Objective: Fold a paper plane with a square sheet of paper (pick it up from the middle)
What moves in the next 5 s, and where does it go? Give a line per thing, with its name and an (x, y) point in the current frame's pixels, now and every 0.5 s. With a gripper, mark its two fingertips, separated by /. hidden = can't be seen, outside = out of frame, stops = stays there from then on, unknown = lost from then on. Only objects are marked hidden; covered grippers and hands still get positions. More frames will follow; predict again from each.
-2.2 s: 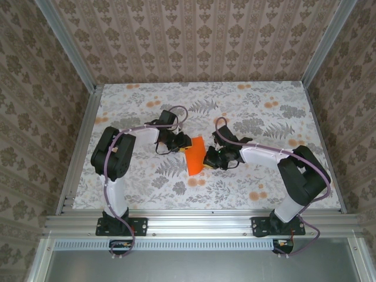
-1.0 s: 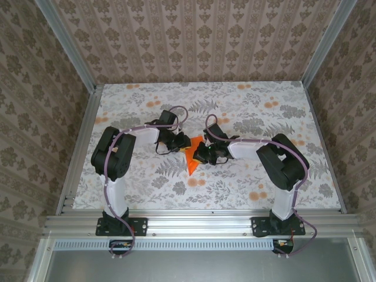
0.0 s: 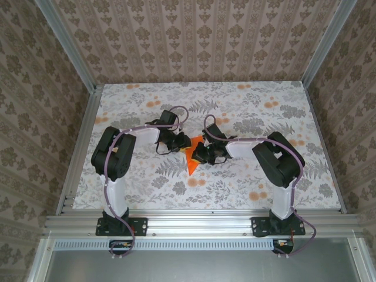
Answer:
robot's left gripper: (187, 148)/(190, 147) (187, 148)/(190, 147) (187, 148)/(190, 147) (188, 146)/(191, 144) (188, 145)/(191, 144) (186, 148)/(189, 146) (186, 147)/(189, 146) (186, 153)/(187, 153) (189, 158)/(190, 158) stops
robot's right gripper: (192, 159)/(192, 160) (191, 159)/(192, 160) (189, 158)/(192, 160) (190, 159)/(192, 160) (191, 159)/(192, 160) (193, 158)/(195, 159) (194, 158)/(195, 159) (195, 159)/(195, 159) (195, 159)/(195, 159) (195, 160)/(195, 160) (192, 168)/(192, 168)

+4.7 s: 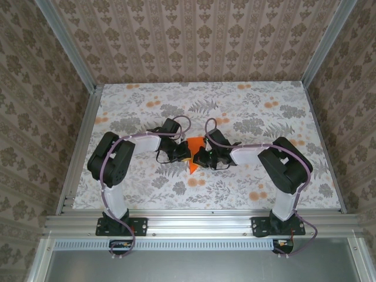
robot's left gripper: (189, 158)/(189, 158) (189, 159)/(190, 158) (190, 159)/(190, 159) (190, 159)/(190, 159) (190, 158)/(190, 158) (190, 158)/(190, 158) (190, 158)/(190, 158) (188, 156)/(190, 154) (192, 167)/(193, 167) stops
robot's right gripper: (193, 163)/(193, 163) (191, 168)/(191, 168) (189, 170)/(189, 170) (187, 170)/(188, 171) (187, 172)/(188, 173) (194, 160)/(195, 160) (196, 164)/(197, 164) (197, 163)/(198, 164) (197, 163)/(198, 163) (198, 162)/(199, 162) (206, 150)/(207, 151)

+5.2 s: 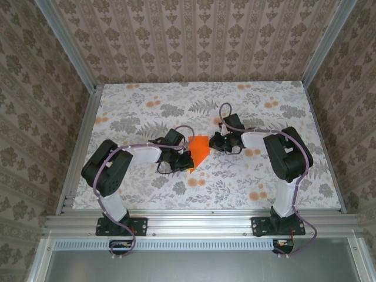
orange folded paper: (198, 152) (198, 152) (197, 152) (195, 154) (194, 154) (194, 154) (194, 154) (199, 154) (209, 155) (213, 156) (214, 156)
robot's left gripper: (192, 168)/(192, 168) (191, 168)/(191, 168) (191, 168)/(191, 168) (185, 170)/(189, 169) (185, 159)/(189, 158) (186, 159)/(187, 159) (186, 159)/(187, 159) (185, 158)/(189, 157) (182, 161)/(196, 160) (192, 162)/(205, 166) (200, 163)/(209, 170)
robot's right gripper: (210, 146)/(210, 146) (201, 152)/(202, 153) (202, 157)/(202, 157) (210, 146)/(214, 147) (208, 151)/(216, 157) (203, 154)/(209, 159) (199, 155)/(203, 159) (197, 158)/(197, 159) (209, 157)/(209, 157) (214, 161)/(214, 161) (214, 160)/(214, 160)

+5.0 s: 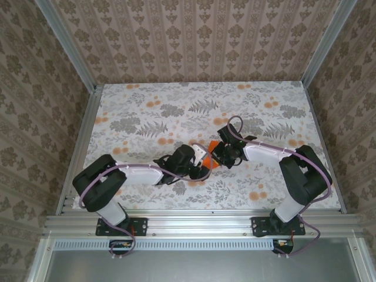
robot's left gripper: (200, 164)/(209, 170) (202, 166)/(207, 170) (204, 167)/(206, 168) (202, 165)/(203, 166) (202, 164)/(203, 165) (204, 162)/(204, 162) (204, 161)/(206, 161) (205, 157)/(208, 158) (206, 161)/(210, 164) (205, 160)/(206, 161) (208, 160)/(208, 160)
robot's right gripper: (214, 160)/(214, 160) (215, 159)/(215, 159) (214, 153)/(219, 160) (217, 149)/(223, 155) (213, 156)/(217, 158) (211, 156)/(215, 158) (211, 157)/(215, 159) (211, 157)/(215, 159) (210, 156)/(214, 159) (211, 155)/(215, 157) (214, 151)/(217, 152)

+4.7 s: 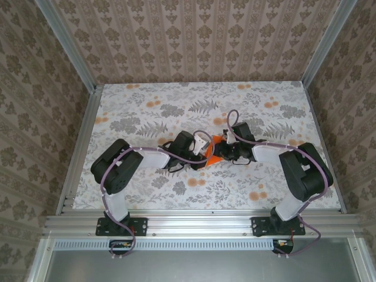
robot's left gripper: (206, 161)/(206, 161) (210, 158)/(210, 158) (211, 161)/(211, 161) (211, 162)/(211, 162) (212, 161)/(212, 161) (212, 162)/(212, 162) (212, 160)/(215, 159) (213, 157)/(214, 157) stops
robot's right gripper: (211, 153)/(215, 154) (214, 151)/(218, 153) (217, 152)/(219, 154) (217, 152)/(220, 154) (217, 154)/(222, 156) stops

